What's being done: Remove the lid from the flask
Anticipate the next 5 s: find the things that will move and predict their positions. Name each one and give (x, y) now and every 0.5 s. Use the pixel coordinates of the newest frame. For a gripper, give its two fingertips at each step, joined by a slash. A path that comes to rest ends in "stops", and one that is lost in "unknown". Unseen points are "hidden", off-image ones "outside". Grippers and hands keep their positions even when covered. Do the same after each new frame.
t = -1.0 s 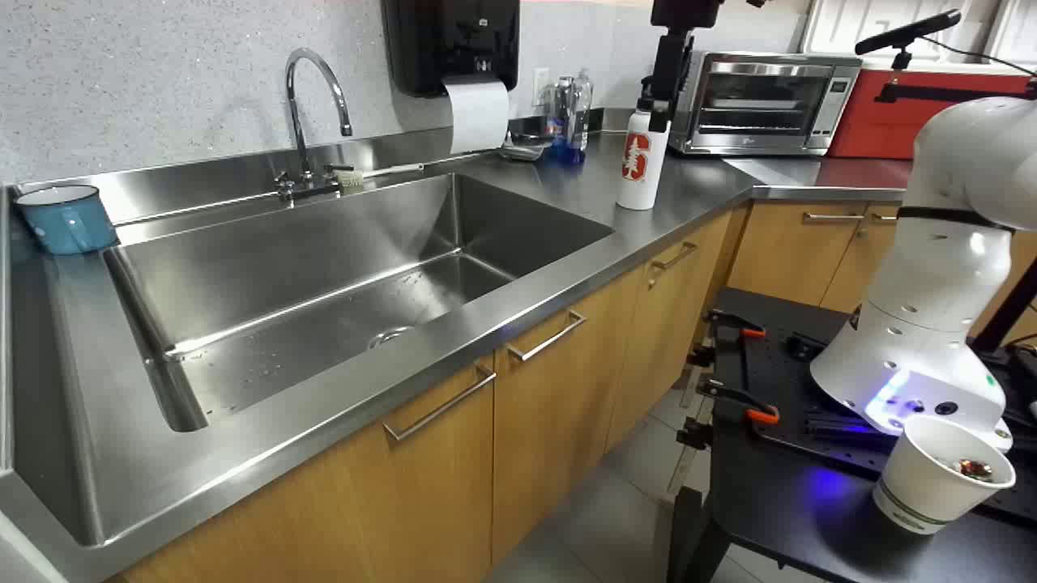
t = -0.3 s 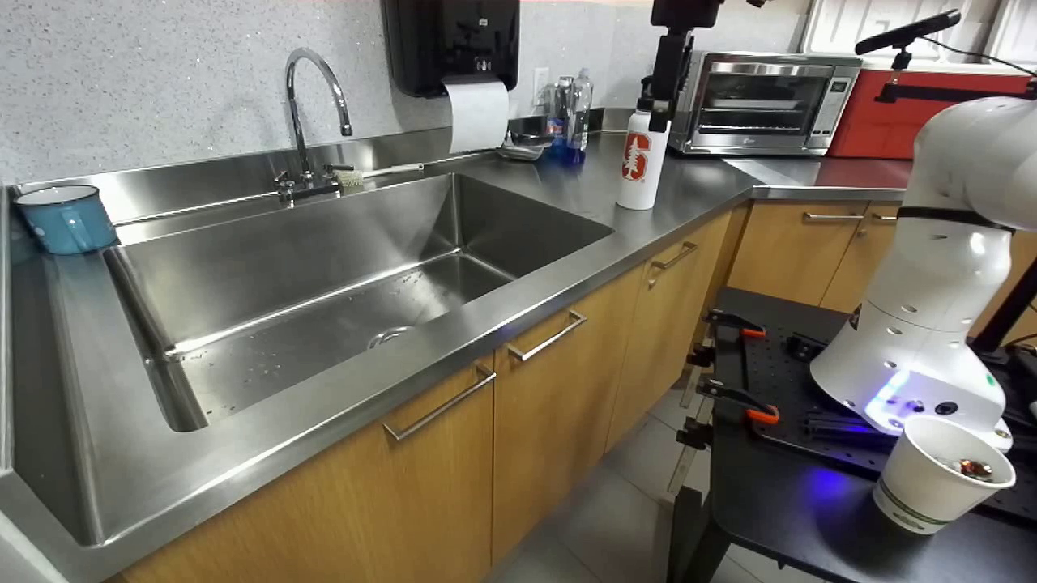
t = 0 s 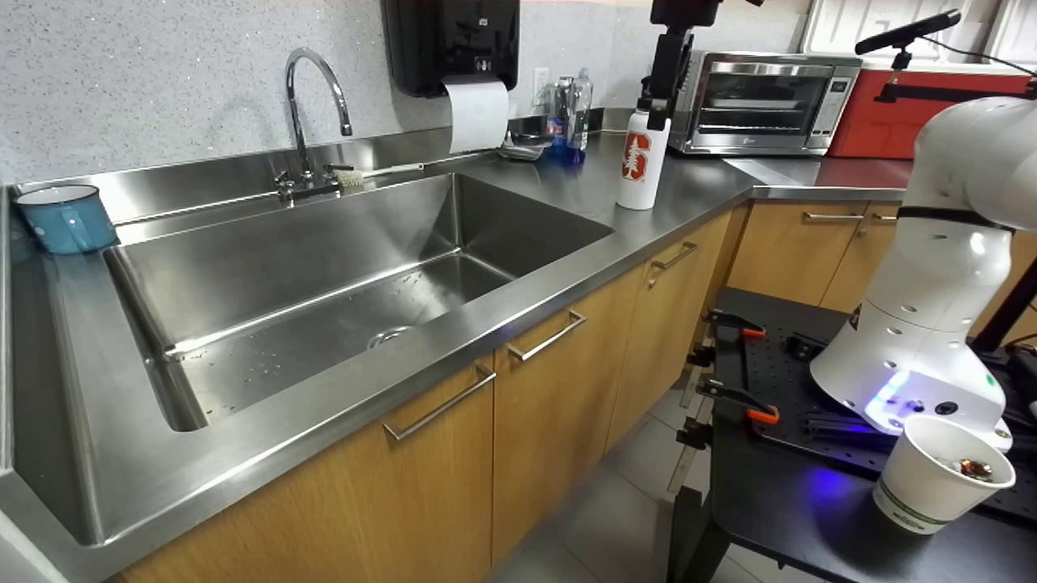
black flask lid: (655, 92) (655, 92) (655, 92) (655, 92) (655, 92) (655, 92) (655, 92) (655, 92) (654, 90) (655, 85) (678, 75)
gripper: (662, 118)/(655, 129) (665, 43)/(642, 46) (667, 34)/(634, 34) (668, 55)/(633, 56) (666, 64)/(632, 64) (665, 68)/(632, 69) (669, 75)/(635, 75) (664, 82)/(641, 82) (656, 84)/(648, 84) (658, 78)/(650, 78) (667, 54)/(660, 54)

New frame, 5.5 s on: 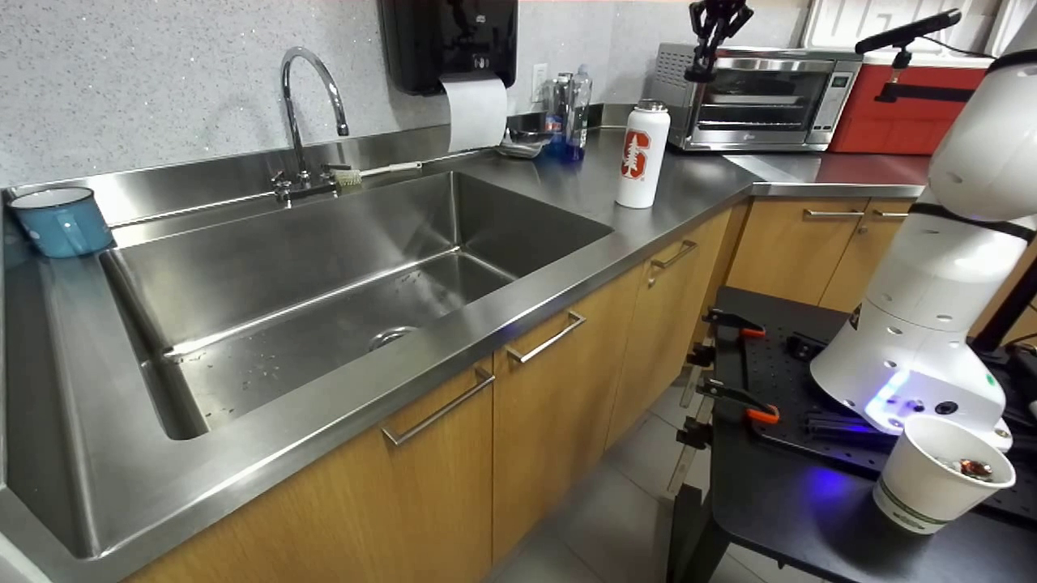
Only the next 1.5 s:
black flask lid: (700, 66) (698, 110) (695, 154) (693, 183)
gripper: (707, 57)/(699, 57) (701, 122)/(693, 122) (696, 162)/(688, 161) (700, 177)/(693, 176)

